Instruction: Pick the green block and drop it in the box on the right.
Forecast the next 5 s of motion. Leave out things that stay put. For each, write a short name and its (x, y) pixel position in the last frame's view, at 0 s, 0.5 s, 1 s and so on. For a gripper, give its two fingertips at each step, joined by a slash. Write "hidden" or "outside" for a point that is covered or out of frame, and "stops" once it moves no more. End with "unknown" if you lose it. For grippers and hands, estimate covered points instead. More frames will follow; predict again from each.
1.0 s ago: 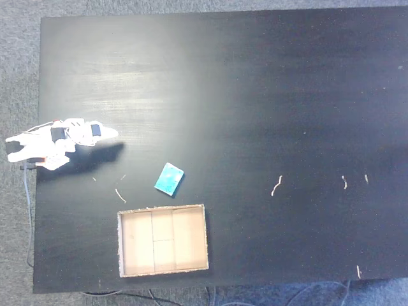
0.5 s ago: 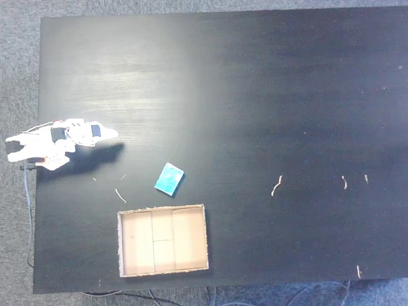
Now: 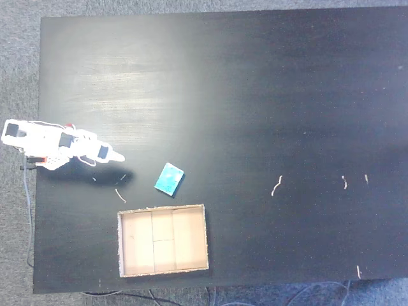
blue-green block: (170, 179) (170, 179) (170, 179) (161, 187) (146, 201) (131, 215) (145, 225) (159, 236) stops
gripper: (126, 155)/(126, 155) (143, 175)/(131, 193) (159, 177)/(148, 196) (161, 172)/(156, 184) (158, 175)/(156, 181) (136, 210)/(132, 216) (154, 225)/(142, 239) (122, 130)/(122, 130) (117, 127)/(117, 128) (119, 134)/(119, 134) (119, 134)/(119, 134)

